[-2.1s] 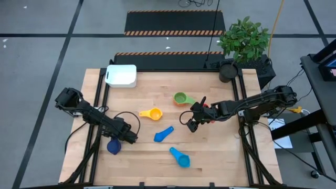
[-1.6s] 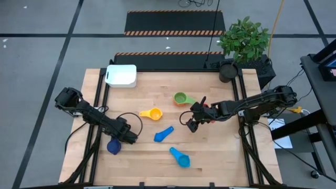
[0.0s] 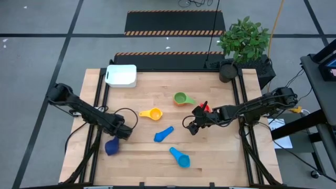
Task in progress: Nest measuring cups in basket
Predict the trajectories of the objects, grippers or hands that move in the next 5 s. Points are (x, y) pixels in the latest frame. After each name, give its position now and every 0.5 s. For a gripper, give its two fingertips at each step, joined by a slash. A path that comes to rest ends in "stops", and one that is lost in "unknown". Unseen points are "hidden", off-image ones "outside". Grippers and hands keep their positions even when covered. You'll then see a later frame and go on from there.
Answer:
dark indigo measuring cup: (113, 144) (117, 143) (117, 143) (117, 143) (117, 142) (132, 146) (152, 152) (161, 156) (164, 159) (166, 163) (163, 160)
small blue measuring cup: (163, 134) (163, 134) (163, 134) (163, 134) (163, 134) (166, 132) (169, 129) (171, 127) (173, 125) (175, 123) (176, 123)
robot's left gripper: (112, 133)/(119, 135) (115, 132)/(122, 134) (118, 131)/(128, 135) (119, 131)/(125, 134) (120, 131)/(124, 132) (125, 130)/(129, 132) (138, 127)/(141, 129) (145, 124)/(145, 124) (152, 134)/(156, 136) (170, 172)/(171, 174) (160, 167)/(161, 168)
robot's right gripper: (186, 127)/(192, 122) (185, 124)/(191, 120) (185, 124)/(191, 119) (185, 124)/(191, 119) (185, 123)/(191, 119) (183, 122)/(189, 118) (172, 117)/(175, 115) (179, 120)/(182, 117) (192, 126)/(194, 120) (199, 128)/(200, 120) (199, 128)/(200, 120)

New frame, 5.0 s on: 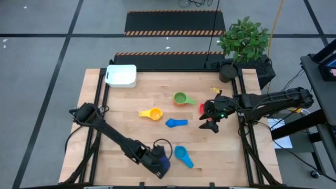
dark indigo measuring cup: (163, 160) (146, 149) stops
robot's left gripper: (160, 167)/(161, 168) (139, 152)/(140, 153) (121, 139)/(122, 140) (119, 138)/(121, 139) (119, 136)/(121, 137) (130, 143)/(132, 144) (137, 144)/(139, 145) (140, 147)/(141, 148) (138, 149)/(139, 151) (139, 149)/(140, 151) (142, 152)/(142, 154)
robot's right gripper: (199, 128)/(200, 120) (195, 124)/(197, 117) (179, 128)/(181, 121) (167, 128)/(170, 123) (164, 125)/(169, 123) (159, 123)/(166, 123) (162, 130)/(169, 129) (157, 137)/(165, 137) (150, 138)/(157, 137) stops

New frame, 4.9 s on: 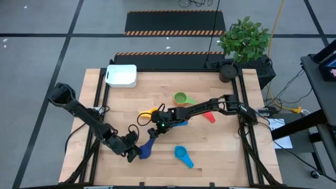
dark indigo measuring cup: (146, 149) (146, 149) (146, 148) (145, 148) (145, 148) (145, 148) (147, 141) (152, 128) (161, 109) (167, 92) (170, 83)
small blue measuring cup: (176, 123) (191, 113) stops
robot's left gripper: (141, 152)/(142, 154) (140, 151)/(141, 153) (139, 150)/(140, 151) (139, 149)/(140, 151) (139, 150)/(139, 152) (138, 150)/(139, 152) (135, 151)/(136, 153) (138, 142)/(139, 143) (144, 132)/(145, 133) (151, 116)/(152, 116) (156, 87)/(160, 93)
robot's right gripper: (151, 138)/(157, 134) (150, 142)/(156, 139) (151, 142)/(154, 140) (151, 139)/(153, 138) (150, 138)/(153, 136) (151, 136)/(152, 136) (152, 133)/(152, 133) (160, 117)/(160, 117) (168, 96)/(168, 96) (177, 80)/(177, 80) (184, 68)/(184, 68)

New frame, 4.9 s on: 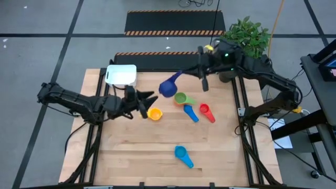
dark indigo measuring cup: (170, 86) (170, 73) (170, 64) (171, 62) (171, 63) (171, 64) (170, 63) (171, 64) (173, 66) (174, 71) (174, 72)
robot's left gripper: (155, 92)/(158, 96) (160, 75)/(166, 82) (157, 70)/(162, 76) (154, 66)/(159, 73) (151, 62)/(155, 69) (154, 64)/(158, 71) (155, 65)/(159, 70) (158, 69)/(159, 71) (159, 71)/(159, 71) (160, 75)/(160, 75) (161, 75)/(161, 76)
robot's right gripper: (182, 71)/(182, 71) (185, 61)/(185, 61) (189, 52)/(189, 52) (189, 50)/(189, 50) (189, 51)/(189, 51) (189, 53)/(189, 53) (188, 54)/(188, 54) (188, 54)/(188, 54) (188, 56)/(188, 55) (192, 63)/(190, 58) (191, 64)/(191, 64)

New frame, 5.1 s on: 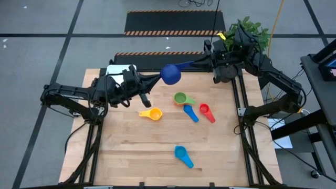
dark indigo measuring cup: (174, 72) (188, 75) (192, 86) (188, 84) (185, 92) (183, 97) stops
robot's left gripper: (160, 74)/(161, 75) (153, 80)/(158, 84) (155, 96)/(158, 98) (155, 98)/(158, 100) (154, 96)/(157, 98) (155, 96)/(158, 97) (155, 97)/(158, 99) stops
robot's right gripper: (190, 64)/(190, 64) (204, 66)/(204, 66) (202, 77)/(202, 77) (199, 80)/(199, 80) (195, 93)/(195, 93) (191, 95)/(191, 95) (191, 96)/(191, 95) (191, 100)/(191, 97) (192, 104)/(194, 98) (196, 105)/(198, 100) (192, 109)/(194, 100)

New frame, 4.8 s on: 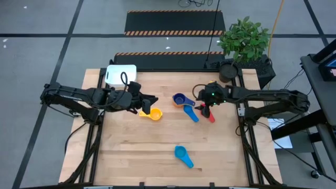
robot's left gripper: (156, 97)/(159, 99) (158, 103)/(161, 105) (159, 107)/(162, 109) (159, 105)/(162, 107) (150, 105)/(154, 107) (142, 106)/(148, 113) (145, 110)/(148, 119) (141, 106)/(143, 119) (142, 109)/(144, 120) (143, 112)/(143, 120) (146, 114)/(147, 120)
robot's right gripper: (194, 107)/(196, 100) (189, 108)/(191, 99) (188, 106)/(190, 98) (188, 105)/(189, 101) (188, 105)/(190, 99) (188, 105)/(191, 100) (187, 118)/(189, 115) (181, 127)/(183, 123) (183, 132)/(185, 128) (183, 133)/(185, 129) (182, 128)/(184, 125)

